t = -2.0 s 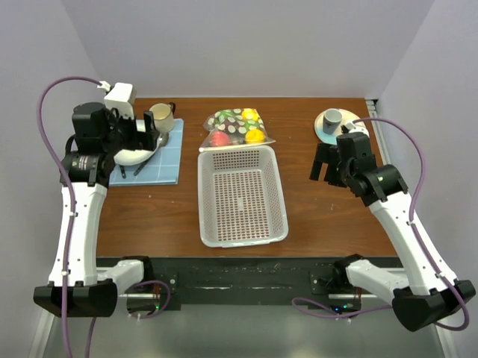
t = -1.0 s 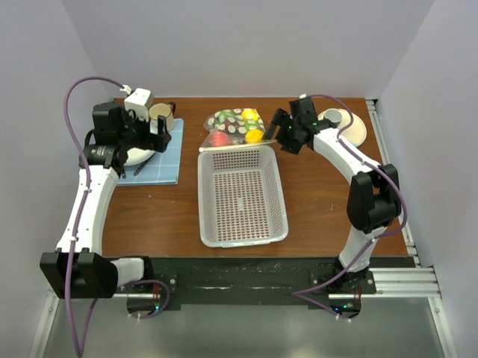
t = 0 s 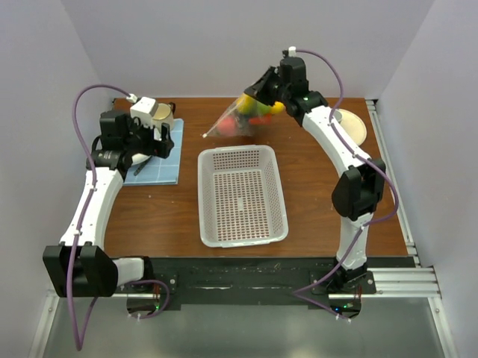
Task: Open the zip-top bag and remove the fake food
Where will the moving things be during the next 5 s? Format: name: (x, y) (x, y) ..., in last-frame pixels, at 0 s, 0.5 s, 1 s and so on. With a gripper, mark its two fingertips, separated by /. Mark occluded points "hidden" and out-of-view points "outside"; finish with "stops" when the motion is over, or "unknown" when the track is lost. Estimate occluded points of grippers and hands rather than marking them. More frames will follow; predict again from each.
polka-dot zip-top bag: (243, 116) (210, 122) (177, 154) (169, 166) (242, 120) (228, 119) (230, 119) (228, 121) (209, 125) (212, 130) (167, 171)
grey toy fish: (245, 122) (211, 127) (180, 160) (173, 172) (241, 130) (227, 128) (228, 128) (227, 129) (211, 133) (213, 138) (173, 179)
green toy fruit: (261, 108) (225, 113) (194, 140) hidden (268, 109) (248, 110) (253, 111) (252, 111) hidden hidden hidden
robot's left gripper: (148, 136)/(173, 143) (151, 133)/(175, 147) (102, 109)/(141, 122) (80, 106)/(116, 100) (157, 125)/(178, 148) (173, 151)/(186, 172) (170, 143)/(182, 162) (168, 146)/(181, 164) (167, 140)/(176, 155) (174, 146)/(175, 148) (158, 130)/(160, 133)
robot's right gripper: (246, 92)/(246, 92) (225, 93)/(225, 93) (182, 101)/(182, 101) (182, 129)/(182, 129) (243, 83)/(243, 83) (244, 75)/(244, 75) (237, 82)/(237, 82) (233, 76)/(233, 76) (217, 84)/(217, 84) (216, 88)/(216, 88) (221, 143)/(221, 143)

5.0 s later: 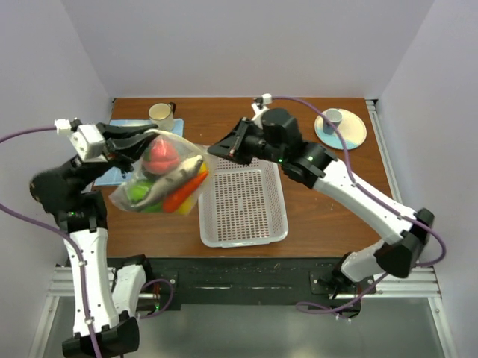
polka-dot zip-top bag: (163, 175) (166, 176) (168, 180) (169, 184) (169, 186) (169, 187) (170, 188) (173, 186) (179, 183) stops
white perforated basket: (241, 196) (241, 196) (241, 196) (242, 196) (243, 195) (243, 195) (244, 195) (245, 195) (252, 195) stops
grey toy fish: (170, 183) (171, 182) (174, 184) (176, 188) (176, 190) (175, 191) (177, 192) (180, 192) (186, 189) stops
green toy fruit: hidden (177, 165) (177, 166) (176, 167) hidden hidden hidden (191, 174) hidden hidden (196, 173)
robot's left gripper: (156, 124)/(157, 126) (152, 151)/(153, 153) (166, 166)/(167, 168) (176, 166)/(176, 168) (173, 161)/(174, 163) (171, 158)/(172, 160) (160, 146)/(167, 165) (163, 153)/(172, 174) (169, 152)/(174, 167) (172, 158)/(172, 158) (172, 160)/(172, 160)
robot's right gripper: (210, 149)/(212, 150) (227, 168)/(245, 155) (208, 174)/(221, 152) (183, 171)/(189, 147) (177, 170)/(180, 151) (176, 165)/(176, 165) (182, 165)/(182, 165) (186, 163)/(186, 163) (187, 163)/(187, 163) (187, 164)/(187, 164) (181, 163)/(183, 153)

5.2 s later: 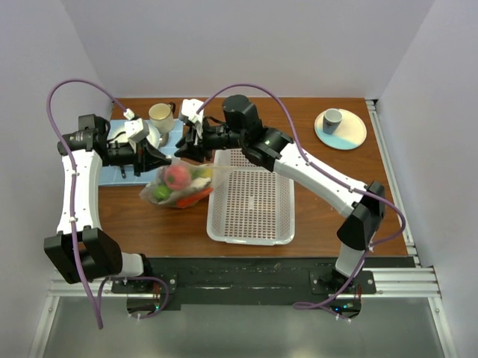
polka-dot zip-top bag: (183, 184) (183, 184) (183, 184) (183, 184) (180, 185) (176, 185) (167, 174) (158, 162) (157, 165) (164, 178) (165, 182)
grey toy fish: (186, 189) (186, 189) (186, 189) (186, 189) (184, 190) (182, 190) (172, 181) (161, 172) (158, 175) (166, 187) (170, 191)
green toy fruit: (196, 173) (196, 173) (196, 173) (196, 173) (194, 173) (192, 173) (184, 165) (176, 156) (173, 158) (180, 170) (184, 175)
robot's left gripper: (171, 160)/(171, 160) (171, 160)/(171, 160) (172, 160)/(172, 160) (172, 161)/(172, 161) (171, 161)/(171, 161) (170, 159)/(170, 159) (158, 138)/(158, 138) (142, 125)/(142, 125) (142, 131)/(142, 131) (153, 150)/(153, 150) (155, 155)/(155, 155)
robot's right gripper: (175, 154)/(176, 147) (171, 161)/(172, 152) (168, 160)/(169, 152) (168, 160)/(169, 157) (170, 162)/(170, 159) (177, 162)/(177, 160) (199, 163)/(200, 161) (215, 173)/(215, 172) (215, 174)/(221, 161) (203, 157)/(210, 142) (195, 171)/(201, 157)

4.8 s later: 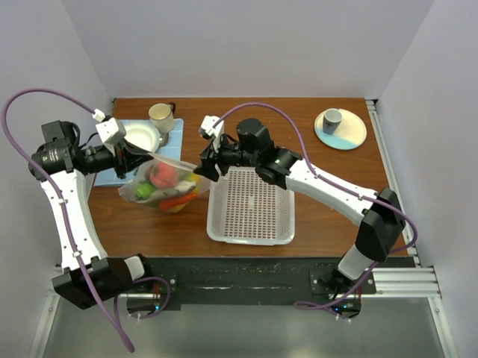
polka-dot zip-top bag: (165, 183) (163, 183) (161, 184) (179, 194) (179, 200) (178, 205) (176, 205) (174, 201) (171, 202) (167, 211) (165, 211)
grey toy fish: (170, 192) (168, 192) (166, 195) (187, 207) (188, 214) (187, 216) (185, 216) hidden hidden (177, 222) (176, 220)
green toy fruit: (184, 175) (183, 177) (182, 181) (184, 185) (181, 187) (178, 191) (175, 191) (174, 192) (172, 196) (169, 202) (167, 199)
robot's left gripper: (154, 154)/(154, 154) (155, 155)/(155, 155) (160, 156)/(161, 159) (152, 150)/(165, 174) (157, 152)/(171, 177) (165, 170)/(177, 191) (161, 178)/(165, 183) (160, 174)/(160, 174) (162, 185)/(162, 185) (158, 190)/(158, 190) (150, 188)/(150, 188)
robot's right gripper: (195, 170)/(201, 155) (193, 172)/(198, 160) (189, 175)/(189, 175) (185, 169)/(185, 169) (179, 177)/(179, 177) (172, 181)/(172, 181) (169, 184)/(169, 184) (183, 185)/(192, 168) (165, 217)/(168, 213) (171, 190)/(177, 187) (174, 188)/(186, 184)

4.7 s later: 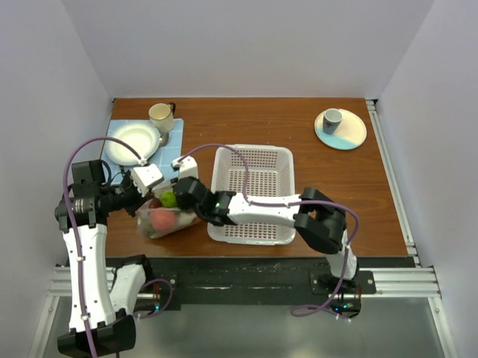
polka-dot zip-top bag: (168, 213) (162, 209) (158, 207) (165, 214) (170, 217) (168, 218) (162, 217) stops
grey toy fish: (178, 222) (174, 218) (172, 216) hidden hidden hidden (176, 222) (232, 195) hidden (256, 202) (249, 204)
green toy fruit: (169, 199) (165, 198) (164, 201) (170, 208) (172, 207) (171, 207) (169, 203) (176, 211) (180, 216) stops
robot's left gripper: (154, 194)/(154, 194) (145, 170)/(145, 170) (153, 193)/(159, 201) (149, 186)/(159, 201) (148, 193)/(157, 204) (149, 199)/(156, 208) (147, 200)/(154, 208) (147, 202)/(152, 209) stops
robot's right gripper: (178, 192)/(184, 190) (163, 184)/(179, 178) (174, 212)/(189, 203) (191, 237)/(206, 227) (179, 242)/(192, 230) (179, 244)/(186, 237) (196, 235)/(198, 232) (249, 217)/(252, 215) (268, 217)/(290, 209) (206, 232)/(228, 213) (179, 247)/(196, 225)

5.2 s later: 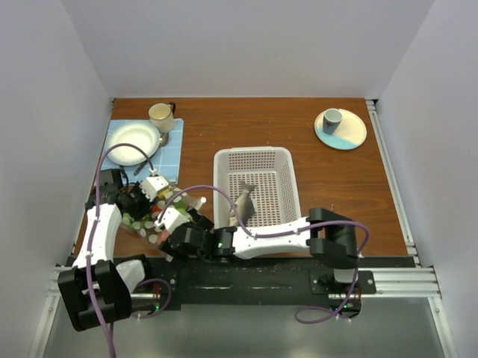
white perforated basket: (256, 197) (259, 196) (278, 190) stops
grey toy fish: (243, 205) (243, 205) (263, 199) (266, 202) (266, 202) (266, 202) (266, 202) (266, 202) (266, 204) (265, 209) (264, 213)
green toy fruit: (177, 216) (176, 216) (176, 217) (176, 217) (174, 216) (169, 212) (168, 212) (170, 216) (188, 217) hidden (246, 172)
robot's right gripper: (178, 244)/(194, 221) (184, 245)/(200, 226) (207, 222)/(226, 207) (194, 244)/(210, 225) (172, 236)/(189, 216) (165, 221)/(183, 203) (161, 225)/(178, 210) (167, 227)/(180, 215) (195, 215)/(210, 201) (249, 190)/(266, 183) (236, 192)/(261, 184)

